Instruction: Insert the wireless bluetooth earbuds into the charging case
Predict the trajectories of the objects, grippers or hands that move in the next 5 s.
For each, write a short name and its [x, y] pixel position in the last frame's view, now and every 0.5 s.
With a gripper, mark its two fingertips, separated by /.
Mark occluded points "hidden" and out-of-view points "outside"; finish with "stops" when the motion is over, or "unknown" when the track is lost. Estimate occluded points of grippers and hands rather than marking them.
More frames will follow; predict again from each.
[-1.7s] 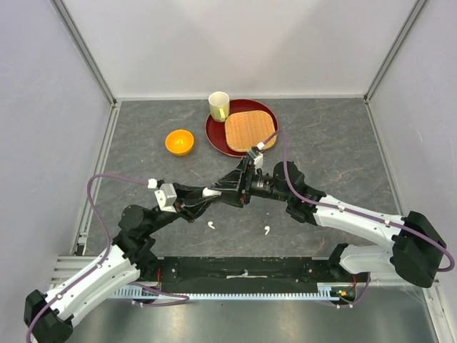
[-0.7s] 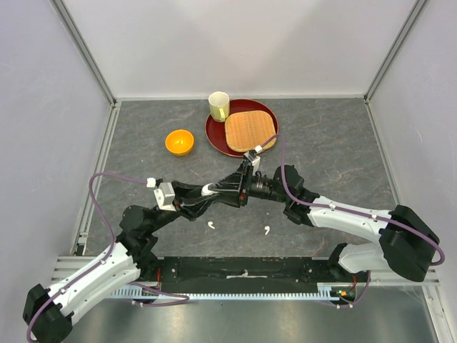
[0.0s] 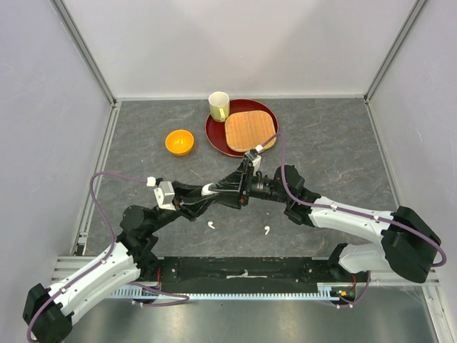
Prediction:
white charging case: [210, 189] [211, 191] [216, 192] [217, 193] [218, 196] [217, 196] [215, 196] [214, 196] [212, 197] [206, 200] [202, 202]
robot's left gripper: [218, 188]/[220, 193] [218, 190]/[220, 195] [224, 193]/[225, 198] [225, 195]/[226, 200] [226, 200]/[226, 206] [224, 199]/[225, 205] [222, 199]/[223, 205] [221, 199]/[222, 204] [219, 199]/[221, 205] [213, 203]/[214, 208] [210, 204]/[211, 209]
robot's right gripper: [210, 188]/[211, 198] [227, 181]/[239, 178] [223, 192]/[238, 185] [222, 193]/[237, 186] [221, 185]/[237, 179] [224, 182]/[239, 176] [248, 166]/[266, 166] [266, 195]/[289, 197] [276, 197]/[302, 201] [271, 208]/[293, 214] [264, 221]/[276, 224]

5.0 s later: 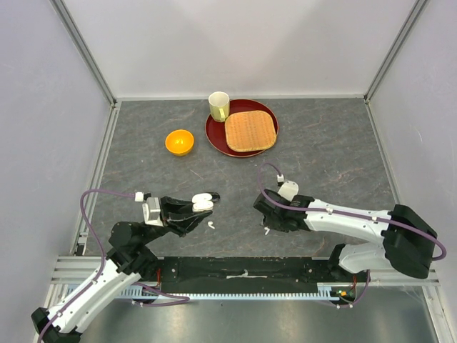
robot's right gripper: [264, 222]/[276, 225] [265, 224]/[273, 226] [264, 225]/[272, 227] [264, 226]/[271, 227] [266, 226]/[271, 227] [264, 220]/[268, 220] stops

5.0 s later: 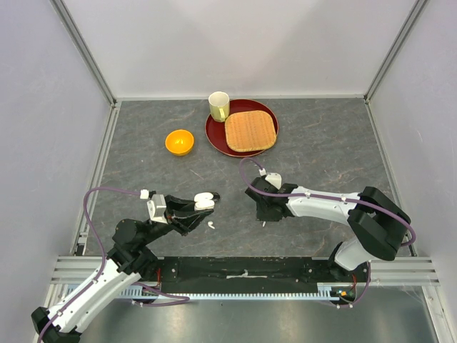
robot's left gripper: [211, 203]/[213, 208] [211, 203]/[213, 208] [212, 203]/[214, 208] [214, 202]/[216, 207] [217, 200]/[219, 205] stops
robot's right gripper: [260, 218]/[267, 218] [262, 218]/[266, 218] [263, 218]/[267, 218] [265, 194]/[268, 194] [251, 182]/[255, 181] [236, 182]/[239, 180] [218, 189]/[222, 187] [215, 194]/[218, 192] stops

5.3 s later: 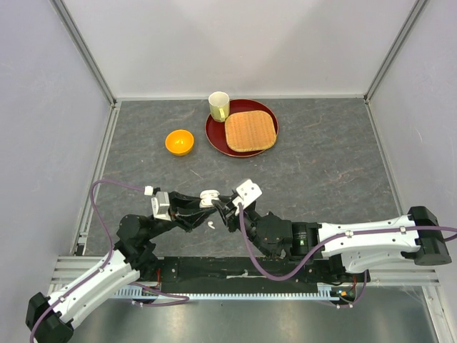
white charging case: [209, 199] [208, 197] [205, 196] [202, 194] [193, 193] [187, 191] [184, 189] stops
white earbud: [213, 202] [212, 200] [209, 199] [206, 197] [197, 196] [191, 193] [188, 192] stops
robot's left gripper: [216, 200]/[218, 205] [215, 199]/[217, 204] [212, 197]/[214, 202] [210, 195]/[212, 200] [201, 193]/[203, 198] [192, 189]/[196, 194] [189, 188]/[193, 192] stops
robot's right gripper: [214, 199]/[217, 197] [202, 206]/[221, 193] [238, 178]/[261, 170] [261, 169]/[285, 175] [239, 202]/[260, 201] [224, 216]/[237, 213] [211, 223]/[222, 221] [209, 222]/[217, 221] stops

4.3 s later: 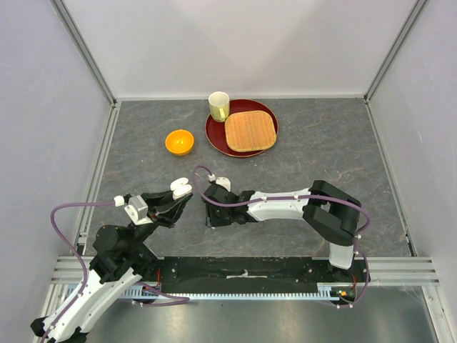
white earbud: [211, 225] hidden hidden hidden [258, 217] stops
robot's right gripper: [207, 223]/[215, 222] [209, 221]/[215, 220] [211, 219]/[215, 218] [237, 212]/[240, 213] [259, 212]/[262, 213] [259, 209]/[268, 214] [257, 207]/[270, 207] [256, 211]/[267, 210] stops

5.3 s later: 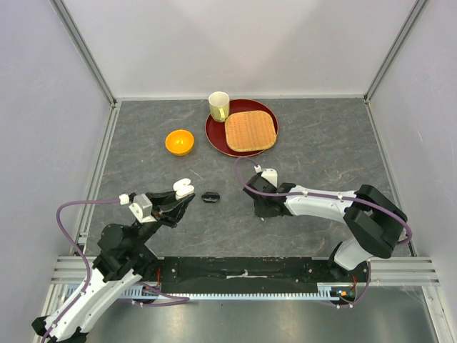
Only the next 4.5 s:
white charging case: [184, 189] [184, 189] [184, 189] [184, 189] [184, 189] [184, 189] [184, 189] [185, 189] [188, 188] [193, 186]
white earbud: [188, 191] [188, 191] [189, 191] [189, 191] [189, 191] [189, 191] [189, 191] [189, 191] [192, 190] [197, 189]
white earbud: [261, 217] [261, 217] [261, 217] [261, 217] [261, 217] [261, 217] [260, 214] [259, 211] [253, 200] [242, 184]
robot's left gripper: [190, 188]/[193, 192] [190, 188]/[194, 192] [190, 188]/[194, 192] [190, 188]/[194, 192] [190, 188]/[194, 191] [191, 188]/[194, 192] [191, 188]/[194, 191] [191, 188]/[194, 192] [191, 187]/[195, 191] [199, 186]/[203, 190]
robot's right gripper: [258, 212]/[265, 212] [260, 214]/[267, 213] [260, 214]/[267, 213] [260, 213]/[265, 213] [259, 213]/[266, 213] [260, 213]/[266, 213] [261, 213]/[266, 213] [261, 211]/[265, 211] [257, 190]/[260, 190] [243, 176]/[246, 176]

